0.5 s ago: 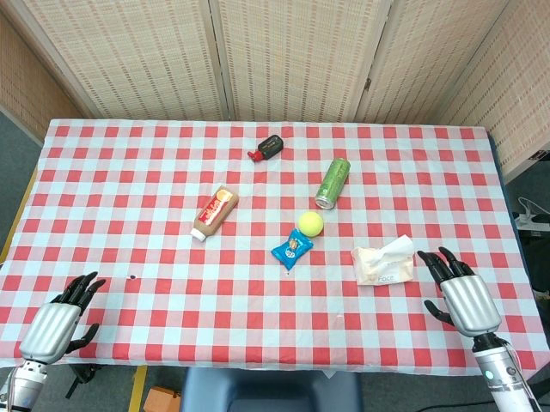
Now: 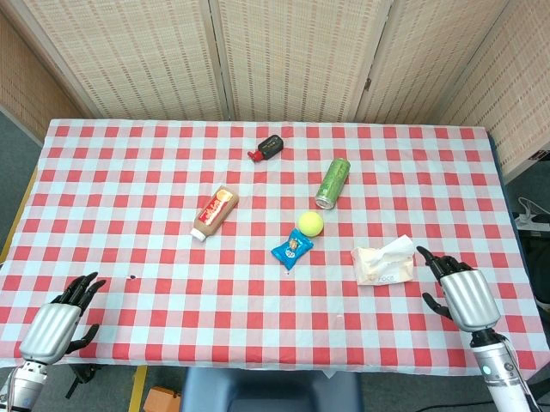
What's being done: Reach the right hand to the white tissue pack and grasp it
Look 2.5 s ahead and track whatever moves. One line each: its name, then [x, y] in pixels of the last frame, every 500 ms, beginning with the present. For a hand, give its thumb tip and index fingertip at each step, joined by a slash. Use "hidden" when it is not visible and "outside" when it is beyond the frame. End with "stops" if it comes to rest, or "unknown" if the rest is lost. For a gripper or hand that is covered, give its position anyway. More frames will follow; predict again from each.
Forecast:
right robot hand: [425, 295]/[418, 248] [413, 268]/[409, 232] [406, 259]/[403, 231] [402, 258]/[401, 241] [401, 253]/[402, 245] [404, 247]/[405, 241]

